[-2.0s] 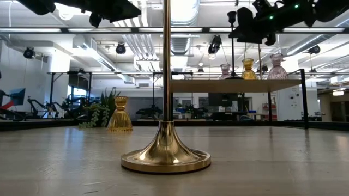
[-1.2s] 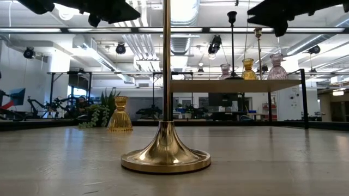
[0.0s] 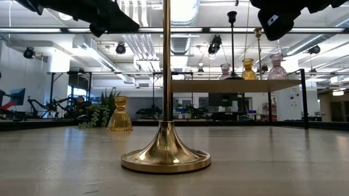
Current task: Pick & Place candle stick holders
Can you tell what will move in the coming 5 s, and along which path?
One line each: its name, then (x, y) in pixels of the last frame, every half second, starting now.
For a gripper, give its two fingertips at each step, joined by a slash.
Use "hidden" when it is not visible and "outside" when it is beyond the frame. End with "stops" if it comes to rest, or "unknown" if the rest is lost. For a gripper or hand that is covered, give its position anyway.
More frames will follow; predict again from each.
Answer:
tall brass candlestick: (166, 93) (166, 93) (166, 93) (174, 73) (178, 43) (174, 41) (169, 39) (169, 38) (174, 38) (172, 37) (171, 37)
robot's left gripper: (137, 23)/(139, 21) (135, 33)/(137, 31) (134, 37)/(136, 35) (136, 38)/(137, 35) (148, 14)/(147, 8) outside outside outside outside outside outside
robot's right gripper: outside/(251, 3) outside outside outside outside outside stops

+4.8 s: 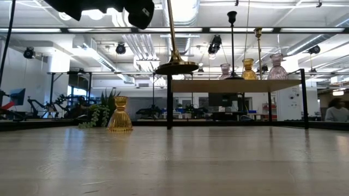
tall brass candlestick: (173, 38) (169, 36) (164, 34) (161, 32) (160, 32) (167, 32) (185, 29) (189, 33) (188, 41) (185, 49) (183, 56)
robot's left gripper: outside outside outside outside outside outside outside (189, 14)/(189, 13) (187, 27)/(187, 26) (185, 38)/(185, 37) (183, 43)/(183, 43)
robot's right gripper: outside outside outside outside outside outside outside/(231, 6) (265, 7)/(264, 13) (292, 22)/(290, 25) (297, 27)/(295, 31) (297, 27)/(295, 31)

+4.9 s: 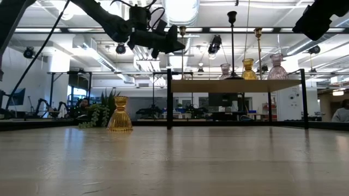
robot's left gripper: (183, 43)/(183, 42) (182, 45)/(183, 45) (183, 45)/(184, 44) (183, 45)/(185, 43) (175, 49)/(180, 45) (150, 34)/(154, 30) (133, 25)/(134, 17) (111, 56)/(114, 49) (108, 75)/(112, 71) (107, 90)/(113, 87) (109, 99)/(117, 101)
robot's right gripper: (297, 27)/(294, 31) (296, 27)/(294, 30) (296, 26)/(294, 29) (295, 23)/(293, 27) (296, 22)/(294, 26) (295, 20)/(293, 24) (292, 14)/(290, 19) (291, 12)/(289, 16) (289, 8)/(287, 12) (287, 6)/(285, 10) (287, 6)/(285, 10)

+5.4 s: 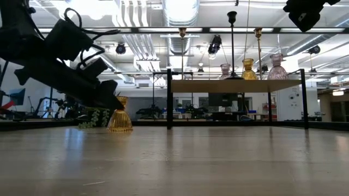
amber glass candle holder: (120, 114) (120, 114) (121, 114) (128, 77) (155, 33) (187, 34) (200, 50) (203, 59) (205, 63) (206, 66) (208, 68)
robot's left gripper: (115, 102)/(124, 103) (122, 106)/(131, 108) (126, 104)/(131, 105) (134, 75)/(138, 74) (154, 16)/(157, 12) (192, 25)/(196, 22) (201, 44)/(206, 42) (202, 52)/(207, 50) (203, 60)/(208, 58) (205, 58)/(210, 56) (205, 62)/(209, 60)

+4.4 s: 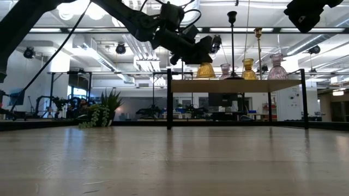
robot's left gripper: (205, 57)/(209, 56) (204, 60)/(209, 59) (209, 66)/(214, 64) (208, 68)/(213, 66) (206, 69)/(214, 67) (205, 68)/(214, 65) (203, 69)/(213, 66) (199, 64)/(209, 63) (192, 58)/(202, 57) (152, 34)/(158, 29) (68, 12)/outside

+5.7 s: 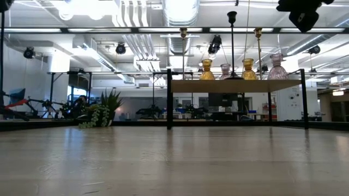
pink glass candle holder: hidden hidden hidden hidden hidden hidden hidden hidden (156, 54) (169, 53) (182, 51)
robot's left gripper: outside outside outside outside outside outside outside (98, 67)/(101, 63) (171, 35)/(177, 31) (180, 34)/(185, 31) (182, 45)/(187, 42)
robot's right gripper: (279, 6)/(278, 9) (272, 7)/(271, 9) (271, 5)/(270, 7) (271, 3)/(270, 6) (270, 1)/(269, 4) (270, 1)/(269, 4) (270, 1)/(269, 4) (270, 1)/(269, 4) (270, 2)/(269, 5) (274, 6)/(273, 8) outside/(285, 2)

